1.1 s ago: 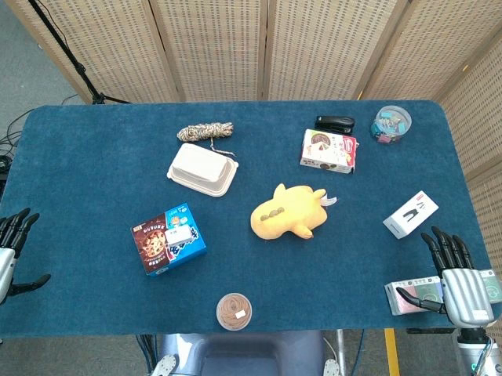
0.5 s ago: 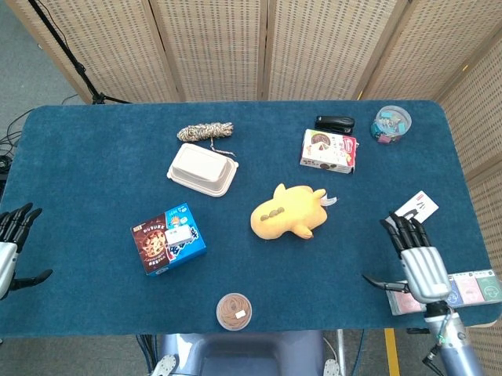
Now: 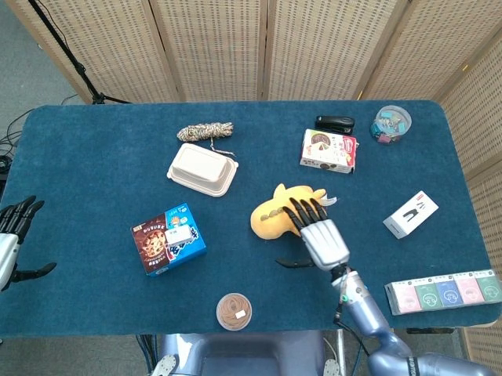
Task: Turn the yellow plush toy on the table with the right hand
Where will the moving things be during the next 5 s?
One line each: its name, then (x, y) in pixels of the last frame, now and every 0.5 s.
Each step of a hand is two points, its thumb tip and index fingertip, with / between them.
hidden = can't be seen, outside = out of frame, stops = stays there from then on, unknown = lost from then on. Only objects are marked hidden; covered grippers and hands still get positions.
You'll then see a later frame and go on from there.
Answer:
yellow plush toy: (289, 212) (289, 212) (289, 212) (290, 213) (293, 214) (298, 214) (295, 213) (290, 212) (290, 211) (296, 209) (302, 205)
left robot hand: (56, 264)/(44, 202) (52, 262)/(38, 201) (45, 261)/(28, 199) (37, 262)/(19, 200) (38, 264)/(20, 202) (42, 264)/(26, 203) (43, 265)/(27, 203) (43, 265)/(27, 203) (44, 265)/(29, 203) stops
right robot hand: (276, 261)/(283, 208) (223, 240)/(231, 190) (210, 235)/(217, 186) (210, 233)/(218, 186) (231, 223)/(243, 181) (254, 211)/(268, 174) (244, 224)/(253, 182) (228, 240)/(233, 192) (233, 234)/(239, 189) (252, 215)/(262, 176) (271, 202)/(285, 167)

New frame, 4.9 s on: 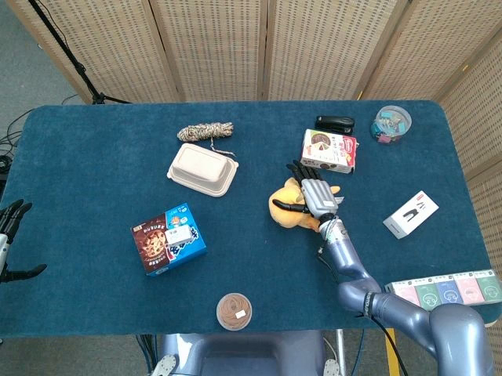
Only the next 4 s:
yellow plush toy: (304, 204) (297, 208) (290, 211) (290, 211) (295, 209) (302, 205) (300, 206) (291, 211) (290, 211)
right robot hand: (273, 201)/(287, 165) (257, 211)/(269, 173) (220, 232)/(227, 184) (224, 226)/(232, 182) (250, 206)/(262, 168) (268, 193)/(282, 159) (262, 199)/(275, 161) (255, 222)/(264, 175) (295, 233)/(305, 183)

